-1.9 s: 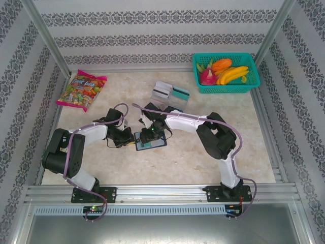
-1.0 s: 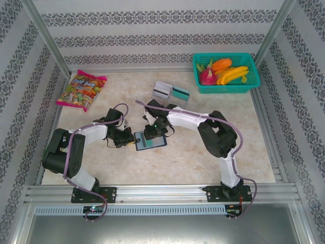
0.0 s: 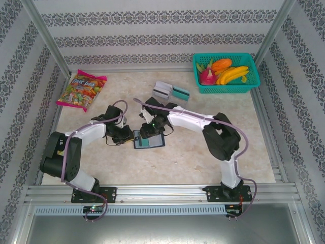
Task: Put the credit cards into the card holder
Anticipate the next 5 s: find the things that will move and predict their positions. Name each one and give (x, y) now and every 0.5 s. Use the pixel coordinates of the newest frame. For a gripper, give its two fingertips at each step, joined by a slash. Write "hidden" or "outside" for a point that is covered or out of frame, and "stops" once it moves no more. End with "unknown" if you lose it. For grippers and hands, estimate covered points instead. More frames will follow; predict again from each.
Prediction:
robot's right gripper: (144, 137)/(149, 135) (155, 138)/(161, 138) (154, 139)/(160, 139) (153, 139)/(159, 138) (147, 138)/(153, 138) (155, 131)/(161, 131) (155, 138)/(162, 137) (149, 138)/(155, 138) (142, 136)/(148, 136) (139, 135)/(144, 136) (139, 135)/(145, 136)

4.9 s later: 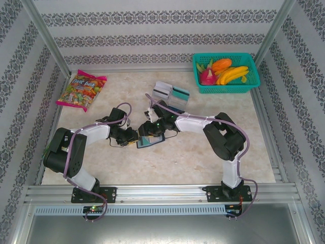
robot's right gripper: (139, 135)/(144, 136) (138, 135)/(143, 134) (142, 133)/(148, 131) (152, 132)/(158, 131) (150, 128)/(156, 128) (148, 127)/(154, 127) (150, 125)/(156, 125) (149, 130)/(155, 129) (149, 129)/(155, 129) (145, 131)/(151, 130) (149, 134)/(155, 133)

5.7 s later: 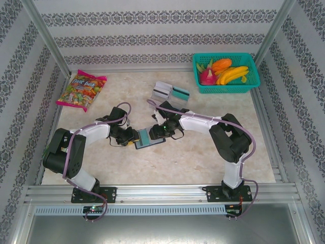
robot's left gripper: (134, 142)/(139, 140) (135, 142)/(139, 140) (135, 142)/(139, 140) (130, 137)/(135, 134) (127, 126)/(131, 121) (141, 116)/(145, 112) (142, 124)/(145, 121) (139, 131)/(142, 129) (136, 133)/(139, 130) (131, 128)/(136, 125) (125, 124)/(130, 120)
robot's right gripper: (152, 137)/(159, 136) (148, 139)/(155, 138) (141, 139)/(147, 138) (138, 135)/(143, 135) (136, 138)/(141, 137) (135, 137)/(140, 136) (137, 143)/(142, 142) (133, 132)/(138, 131) (133, 128)/(139, 128) (135, 137)/(141, 136) (130, 142)/(136, 141)

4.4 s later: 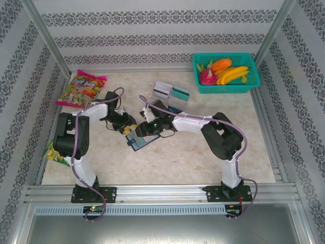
robot's left gripper: (131, 131)/(136, 127) (125, 124)/(130, 120) (125, 129)/(130, 125) (124, 135)/(129, 131) (129, 116)/(135, 113) (133, 113)/(139, 110) (139, 112)/(144, 109) (144, 108)/(149, 105) (146, 110)/(152, 107) stops
robot's right gripper: (136, 135)/(142, 134) (132, 142)/(137, 141) (130, 142)/(136, 141) (141, 124)/(147, 124) (161, 112)/(168, 112) (165, 104)/(172, 103) (171, 94)/(178, 90) (183, 91)/(190, 87) (182, 93)/(188, 88) stops

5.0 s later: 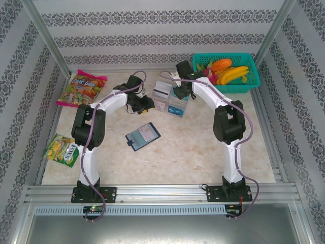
robot's right gripper: (181, 94)/(187, 89) (181, 94)/(187, 89) (182, 93)/(188, 89) (183, 91)/(189, 87) (184, 90)/(188, 87) (182, 91)/(189, 86) (179, 93)/(186, 87) (180, 93)/(187, 88) (184, 91)/(189, 87) (184, 90)/(189, 87) (188, 87)/(190, 85)

